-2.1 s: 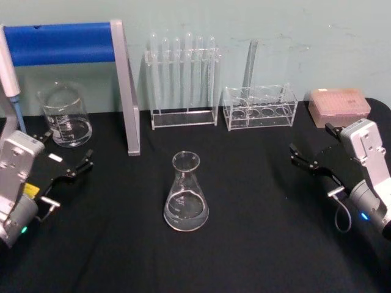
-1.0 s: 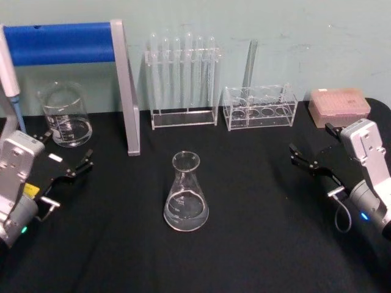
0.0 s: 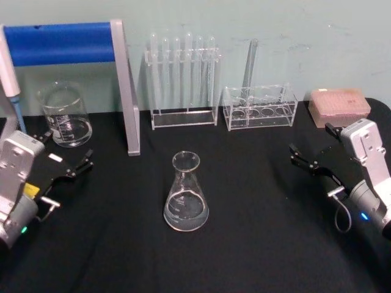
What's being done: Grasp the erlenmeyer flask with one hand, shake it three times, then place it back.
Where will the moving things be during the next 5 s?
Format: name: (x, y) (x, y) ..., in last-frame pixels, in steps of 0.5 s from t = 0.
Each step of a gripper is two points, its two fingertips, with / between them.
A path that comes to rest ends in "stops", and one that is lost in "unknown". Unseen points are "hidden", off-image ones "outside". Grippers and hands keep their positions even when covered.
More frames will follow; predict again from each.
robot's right gripper: (294, 146)/(328, 126) (294, 146)/(328, 126) (291, 146)/(325, 126) (270, 159)/(299, 136) (237, 185)/(258, 157) (213, 193)/(230, 164) (197, 197)/(213, 164) (185, 186)/(201, 155) (177, 184)/(192, 152) (172, 185)/(187, 154) (172, 184)/(186, 154)

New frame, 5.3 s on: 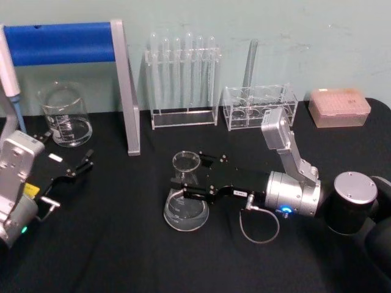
glass erlenmeyer flask: (186, 195) (186, 195) (189, 183) (199, 154) (203, 146) (203, 146) (194, 155) (164, 190) (149, 219) (173, 189) (204, 145)
robot's right gripper: (173, 181)/(184, 157) (176, 176)/(182, 161) (179, 163)/(187, 148) (189, 129)/(200, 116) (193, 121)/(204, 107) (194, 121)/(205, 107) (189, 125)/(200, 110) (149, 167)/(156, 148) (134, 203)/(138, 181) (145, 172)/(152, 153) (196, 112)/(209, 101)

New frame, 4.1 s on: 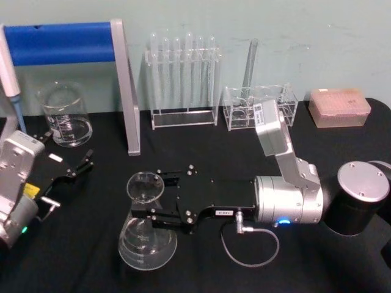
glass erlenmeyer flask: (147, 225) (179, 180) (210, 136) (197, 150) (175, 174) (152, 197) (141, 224) (155, 192) (189, 149) (189, 148) (181, 157)
robot's right gripper: (134, 205)/(138, 182) (155, 155)/(164, 138) (203, 107)/(217, 97) (218, 100)/(232, 91) (181, 122)/(193, 110) (140, 169)/(148, 150) (126, 211)/(130, 188) (138, 177)/(144, 157) (182, 119)/(195, 107) (211, 101)/(226, 93) (204, 104)/(220, 95)

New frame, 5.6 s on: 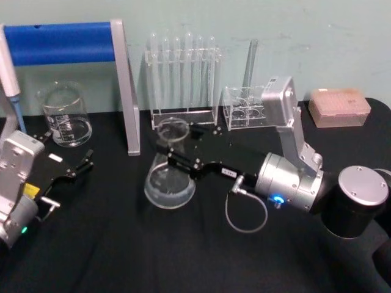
glass erlenmeyer flask: (170, 167) (149, 208) (145, 223) (164, 178) (203, 142) (221, 133) (206, 140) (191, 153) (181, 167) (178, 179) (177, 186)
robot's right gripper: (161, 141)/(172, 127) (137, 188)/(143, 166) (132, 206)/(135, 183) (151, 158)/(160, 140) (195, 114)/(209, 104) (214, 105)/(230, 97) (201, 112)/(215, 103) (182, 126)/(195, 114) (172, 143)/(182, 128) (168, 158)/(178, 143) (167, 165)/(177, 150)

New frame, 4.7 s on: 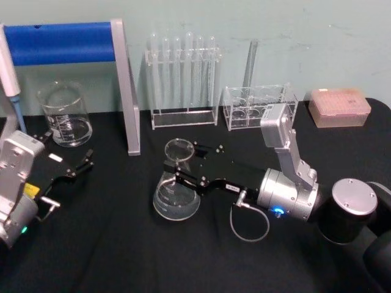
glass erlenmeyer flask: (177, 183) (177, 188) (177, 193) (177, 197) stops
robot's right gripper: (168, 162)/(177, 147) (167, 166)/(177, 151) (167, 171)/(176, 157) (167, 175)/(177, 161) (167, 177)/(176, 163) (166, 179)/(177, 162) (162, 186)/(182, 156) (164, 187)/(183, 156) (177, 200)/(194, 165) (201, 194)/(219, 161) (229, 148)/(257, 126)

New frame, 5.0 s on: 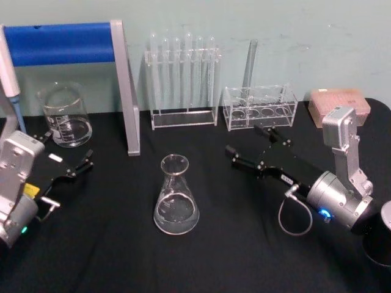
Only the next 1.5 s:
robot's right gripper: (229, 148)/(257, 126) (240, 147)/(271, 132) (242, 150)/(273, 136) (242, 150)/(273, 136)

